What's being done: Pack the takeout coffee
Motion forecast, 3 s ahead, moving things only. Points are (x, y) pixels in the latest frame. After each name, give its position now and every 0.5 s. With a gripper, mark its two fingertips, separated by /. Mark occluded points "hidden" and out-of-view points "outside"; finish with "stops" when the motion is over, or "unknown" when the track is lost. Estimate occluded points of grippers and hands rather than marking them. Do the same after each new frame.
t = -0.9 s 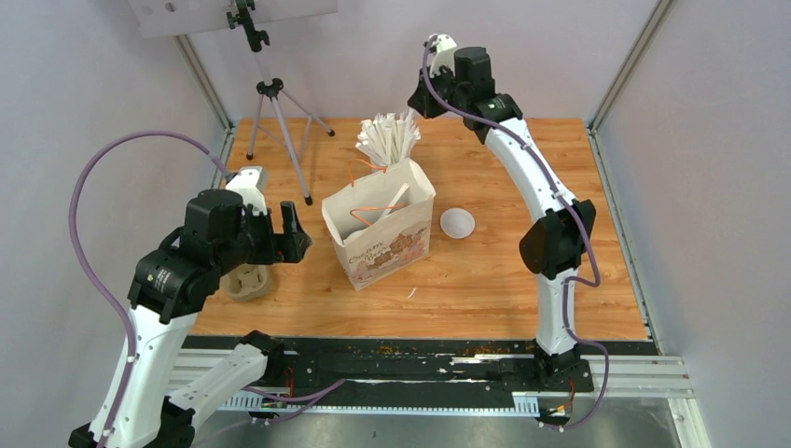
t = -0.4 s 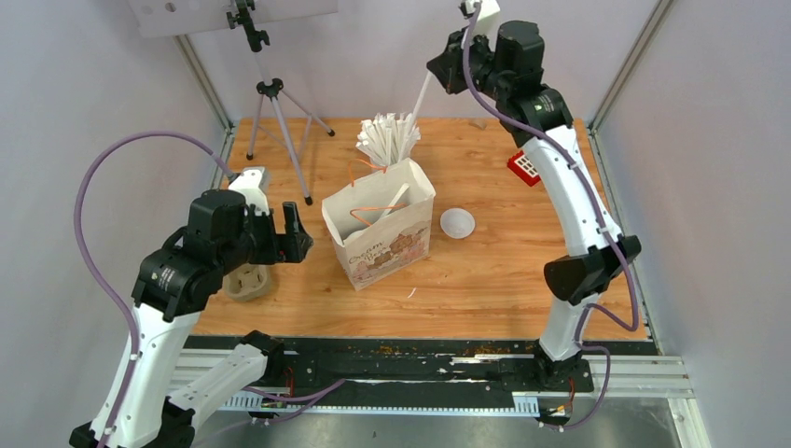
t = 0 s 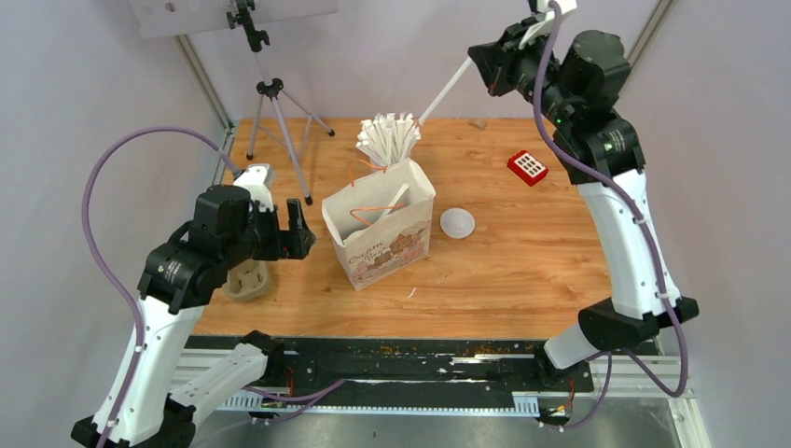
white paper-wrapped straw: (445, 90) (449, 137) (416, 176) (376, 192) (382, 201) (389, 201) (394, 200)
robot's left gripper: (275, 236)/(313, 237) (277, 233)/(316, 234) (281, 229)/(319, 230) (280, 228)/(318, 230) (279, 228)/(317, 230) (271, 206)/(311, 208) (261, 177)/(302, 183)
robot's right gripper: (473, 48)/(474, 48) (478, 93)/(479, 92) (446, 131)/(446, 131) (401, 141)/(401, 141) (394, 161)/(399, 162) (414, 155)/(435, 152) (453, 155)/(493, 140)

